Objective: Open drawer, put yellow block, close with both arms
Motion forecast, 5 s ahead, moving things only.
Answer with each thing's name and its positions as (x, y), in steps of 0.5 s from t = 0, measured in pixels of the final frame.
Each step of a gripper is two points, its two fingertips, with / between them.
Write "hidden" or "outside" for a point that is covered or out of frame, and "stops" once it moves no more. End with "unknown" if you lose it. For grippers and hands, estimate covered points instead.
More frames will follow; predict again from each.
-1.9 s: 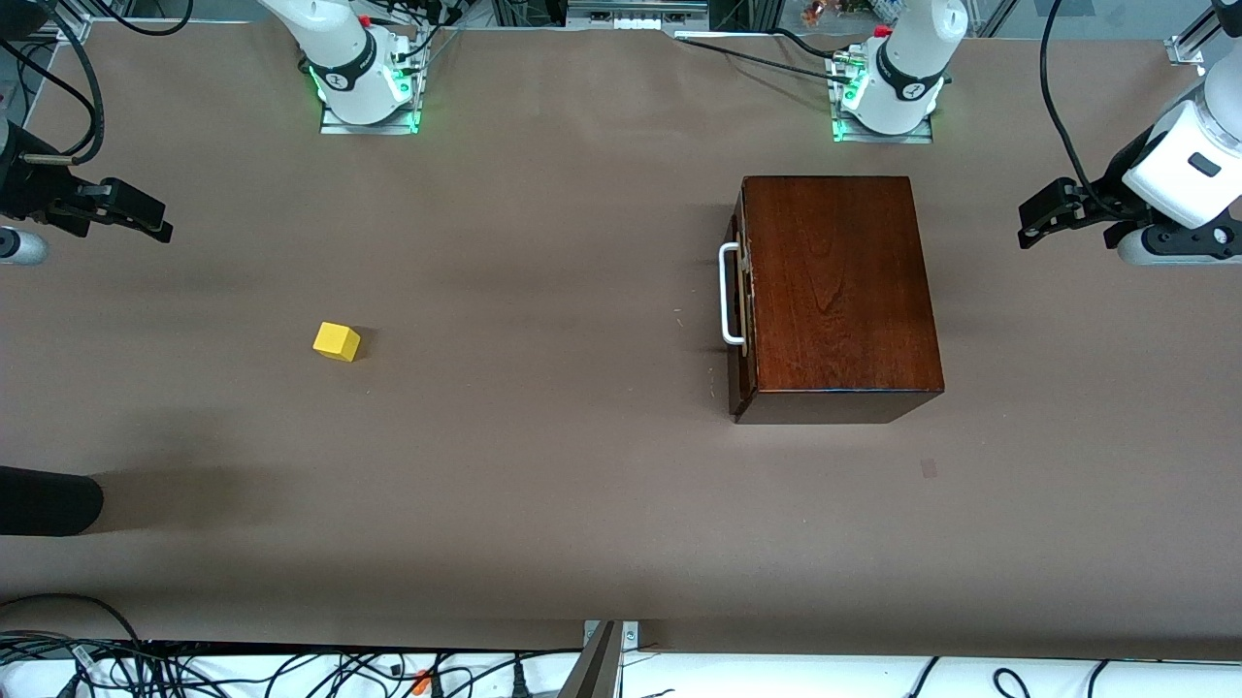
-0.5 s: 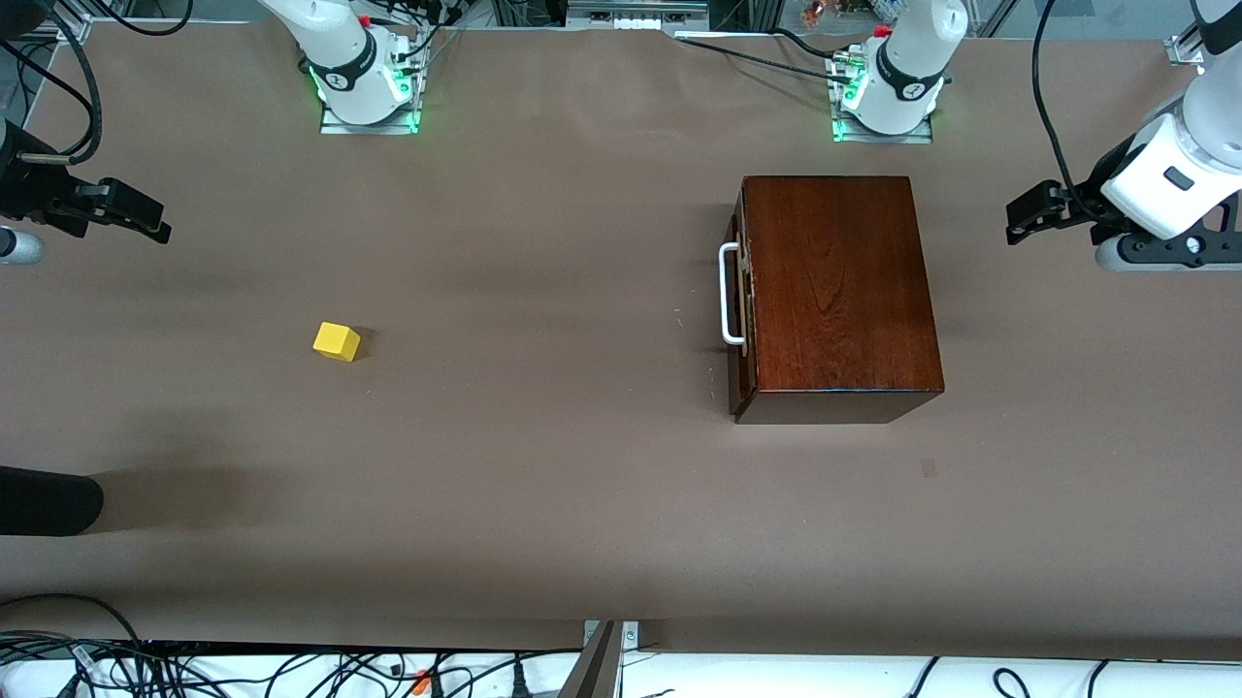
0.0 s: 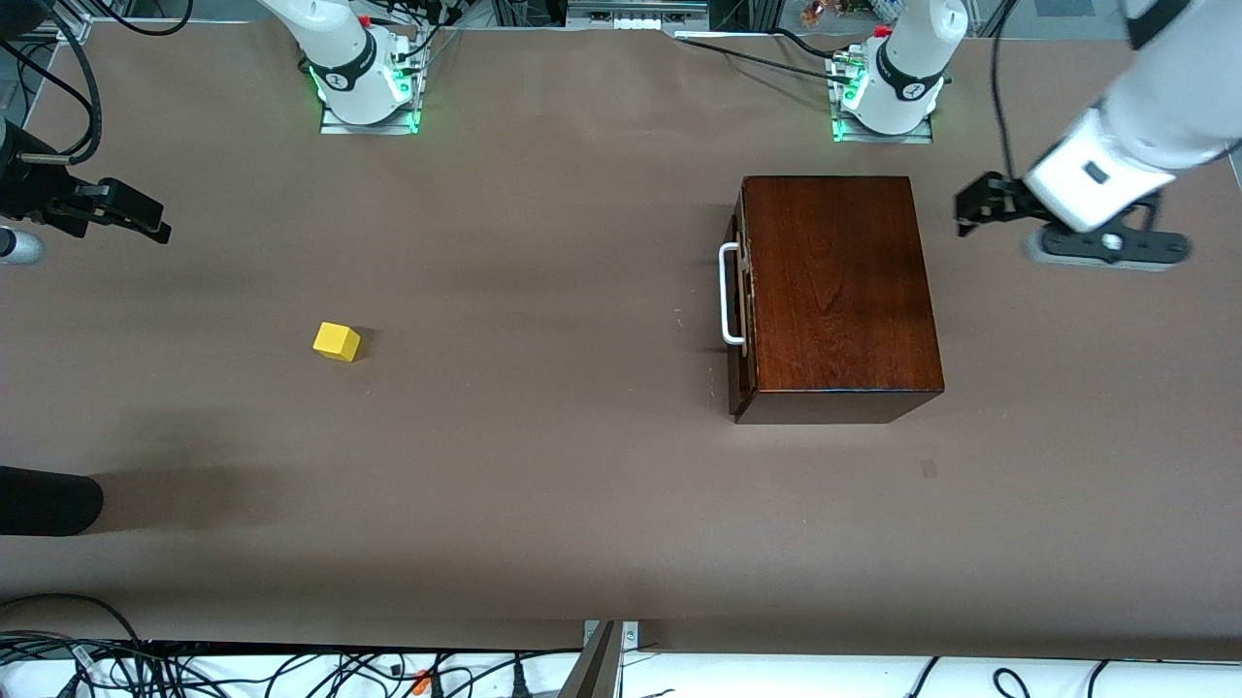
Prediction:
wooden drawer with white handle: (813, 297) (813, 297) (813, 297) (813, 297) (813, 297) (812, 297) (811, 297) (810, 297) (801, 297) (786, 297) (778, 297)
robot's left gripper: (960, 228)/(1038, 234) (819, 238)/(891, 247) (694, 250)/(757, 250) (678, 263)/(735, 261) (677, 275)/(730, 273) (676, 282)/(729, 280) (682, 294)/(733, 292) (674, 299)/(726, 295) (659, 298)/(711, 294) (640, 295)/(693, 291) (630, 295)/(684, 291)

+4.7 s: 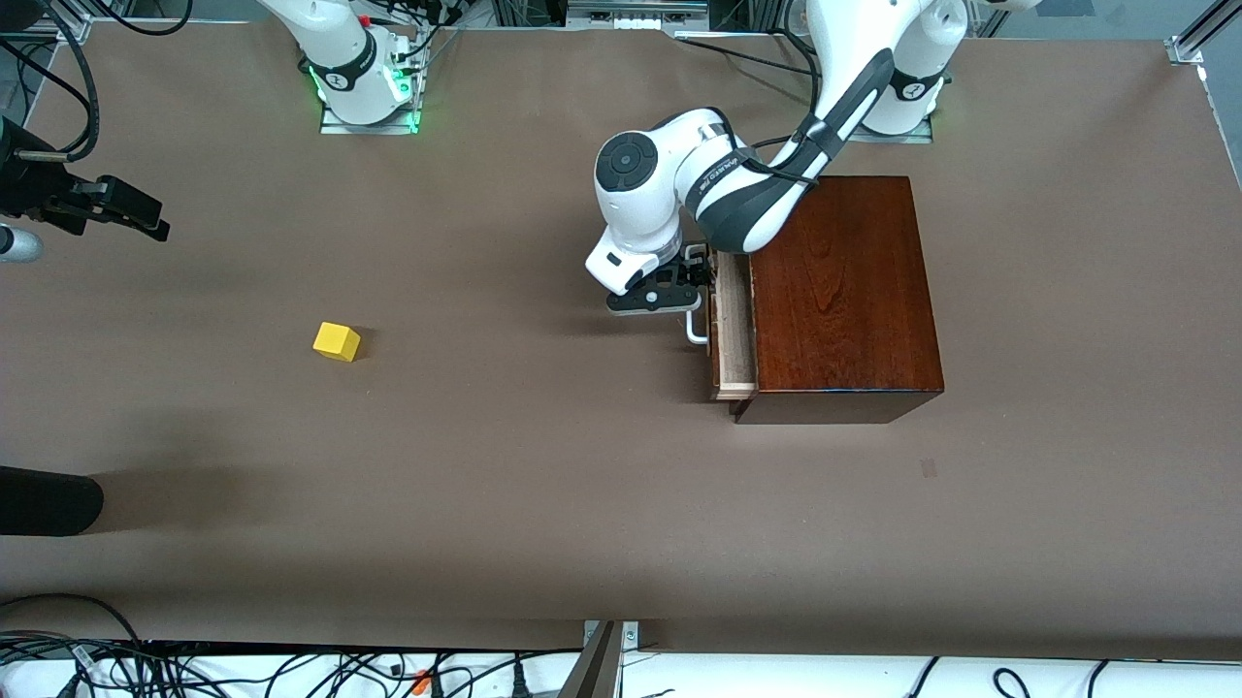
yellow block: (336, 341) (336, 341) (336, 341) (336, 341) (336, 341) (336, 341) (335, 341) (315, 338) (295, 334) (303, 319) (410, 270)
robot's left gripper: (637, 294)/(690, 290) (628, 295)/(682, 291) (627, 296)/(681, 293) (679, 282)/(741, 279) (834, 275)/(911, 276) (989, 254)/(1067, 254) (1017, 256)/(1095, 257) (1016, 255)/(1094, 255) (1013, 254)/(1091, 255) (1012, 246)/(1089, 247) (1006, 241)/(1084, 243)
robot's right gripper: (89, 229)/(164, 234) (89, 229)/(164, 234) (104, 231)/(179, 234) (140, 258)/(213, 260) (224, 339)/(284, 340) (285, 363)/(336, 365) (305, 351)/(354, 356) (318, 343)/(360, 347) (313, 354)/(342, 357) (265, 318)/(300, 324) (402, 260)/(431, 281)

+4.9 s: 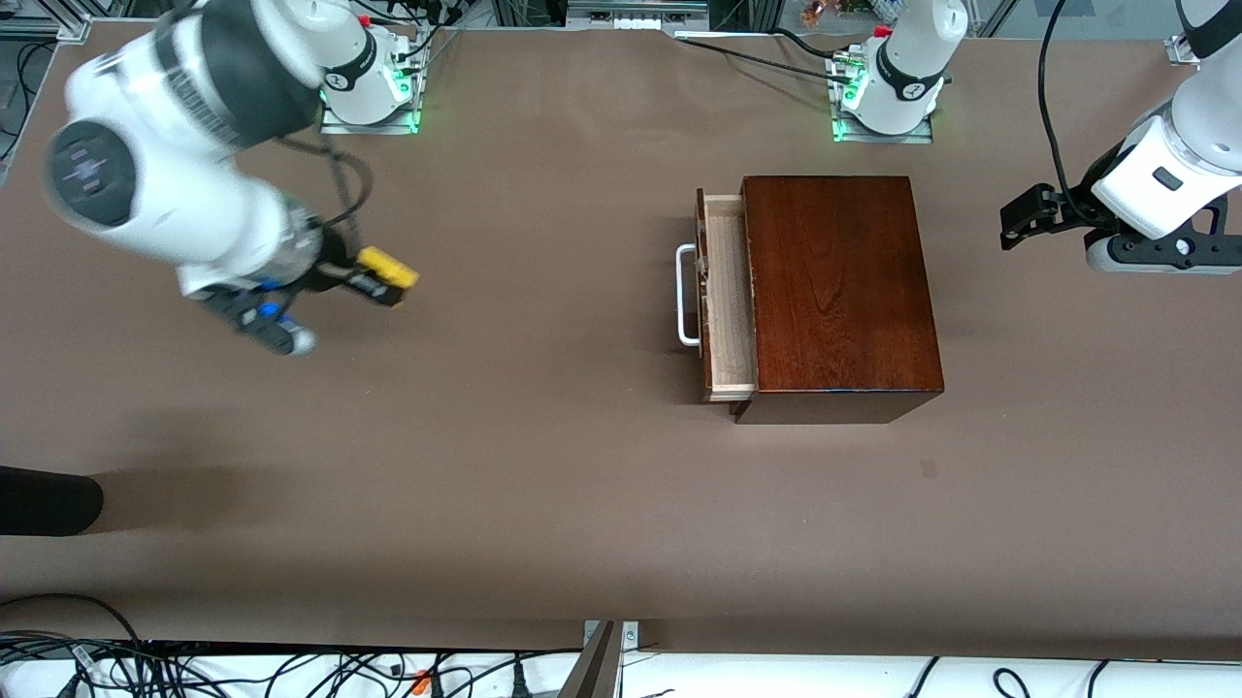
yellow block: (384, 273) (521, 257) (658, 241) (720, 256) (727, 269) (729, 279) (731, 285) stops
robot's left gripper: (1007, 242)/(1084, 244) (1002, 239)/(1080, 241) (1001, 239)/(1079, 241) (1001, 239)/(1079, 241) (1001, 239)/(1079, 241) (1001, 239)/(1079, 241) (998, 238)/(1076, 241) (998, 238)/(1076, 241) (997, 238)/(1075, 241) (977, 234)/(1056, 240) (839, 220)/(913, 237)
robot's right gripper: (370, 274)/(401, 293) (546, 223)/(567, 253) (673, 215)/(687, 248) (711, 248)/(718, 279) (722, 260)/(726, 290) (724, 269)/(727, 299) (726, 276)/(729, 305) (720, 266)/(725, 316) (691, 263)/(688, 323) (520, 236)/(551, 296) (259, 247)/(323, 281)

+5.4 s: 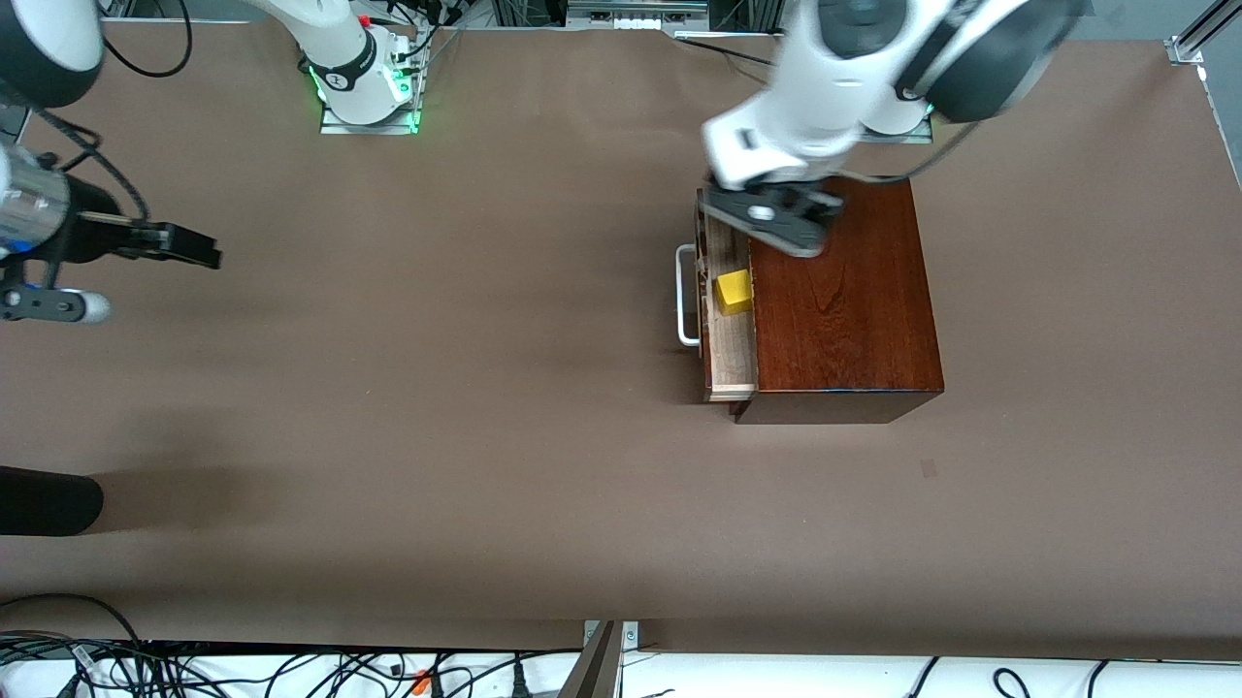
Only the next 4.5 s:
wooden drawer with white handle: (772, 297) (772, 297) (772, 297) (773, 297) (801, 297) (812, 297) stops
robot's left gripper: (730, 202)/(793, 232) (640, 210)/(670, 263) (636, 234)/(640, 289) (663, 256)/(662, 309) (698, 258)/(699, 312) (714, 264)/(717, 318) (687, 240)/(710, 296) (827, 241)/(880, 289) (993, 265)/(1068, 300) (1048, 260)/(1136, 274)
robot's right gripper: (139, 252)/(213, 261) (104, 255)/(178, 255) (118, 233)/(191, 233) (113, 232)/(186, 233) (111, 234)/(184, 235) (107, 234)/(180, 236) stops

